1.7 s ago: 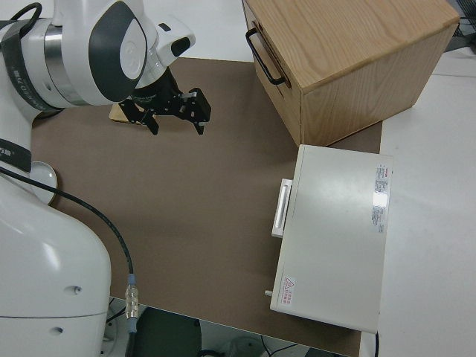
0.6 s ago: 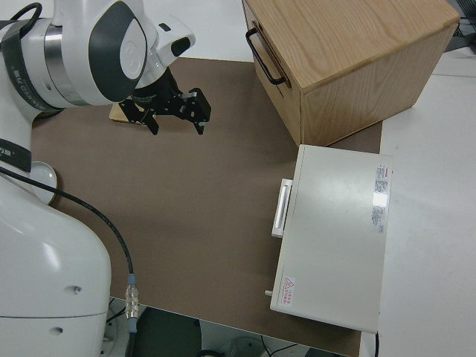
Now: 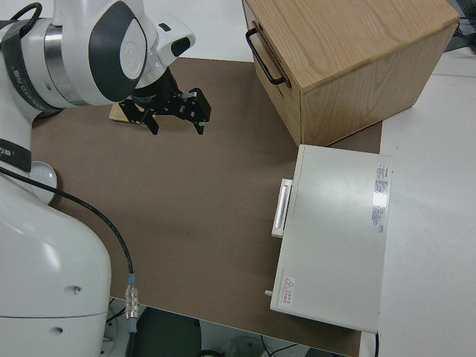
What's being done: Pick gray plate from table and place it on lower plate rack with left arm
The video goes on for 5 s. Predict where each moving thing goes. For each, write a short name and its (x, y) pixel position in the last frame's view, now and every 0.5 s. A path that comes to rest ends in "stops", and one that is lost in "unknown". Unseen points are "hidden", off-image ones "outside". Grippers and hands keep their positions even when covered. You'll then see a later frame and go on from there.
gray plate: (34, 185) (34, 185) (34, 185) (34, 185) (34, 185) (34, 185) (34, 183) (34, 180) (29, 173) (18, 161) hidden

